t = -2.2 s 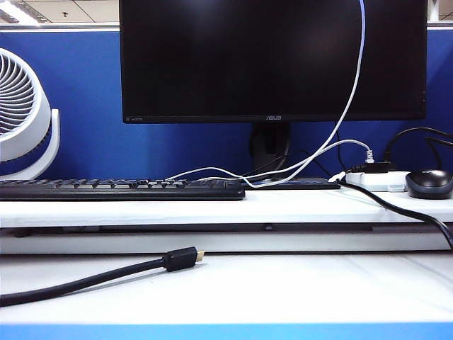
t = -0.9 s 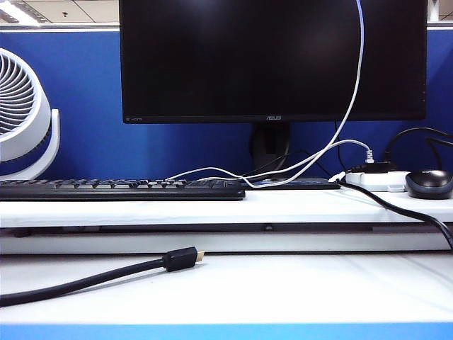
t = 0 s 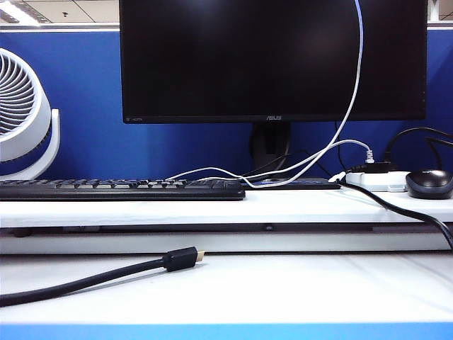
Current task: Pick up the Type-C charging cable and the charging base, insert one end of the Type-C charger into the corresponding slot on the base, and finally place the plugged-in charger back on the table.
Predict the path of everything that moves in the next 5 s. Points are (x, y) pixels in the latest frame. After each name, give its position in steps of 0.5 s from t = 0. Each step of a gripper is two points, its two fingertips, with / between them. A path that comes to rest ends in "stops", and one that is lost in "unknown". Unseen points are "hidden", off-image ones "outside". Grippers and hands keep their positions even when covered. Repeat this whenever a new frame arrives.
white Type-C cable: (340, 127) (340, 127) (340, 127) (341, 127) (341, 127) (341, 127) (347, 129) (354, 130) (353, 130) stops

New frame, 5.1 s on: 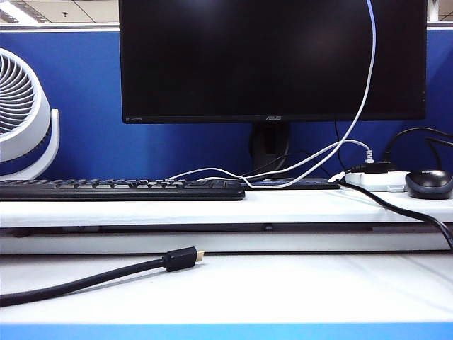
white charging base: hidden hidden hidden hidden (271, 38) (283, 129) (292, 162) (298, 186) stops
white Type-C cable: (350, 129) (348, 128) (348, 128) (357, 131) (376, 143) (372, 170) (376, 177) (379, 183) stops
robot's left gripper: outside outside outside outside (279, 36)/(291, 21) (302, 175)/(316, 169) (296, 176)/(328, 166) outside outside outside outside

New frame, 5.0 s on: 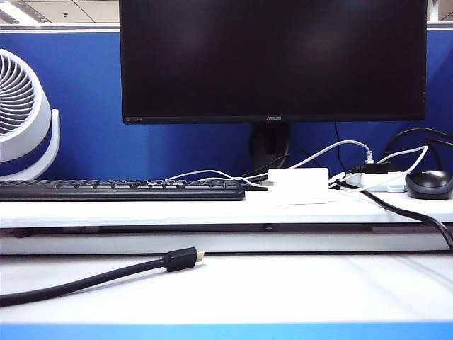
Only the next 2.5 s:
robot's left gripper: outside (27, 55)/(27, 55) outside outside stops

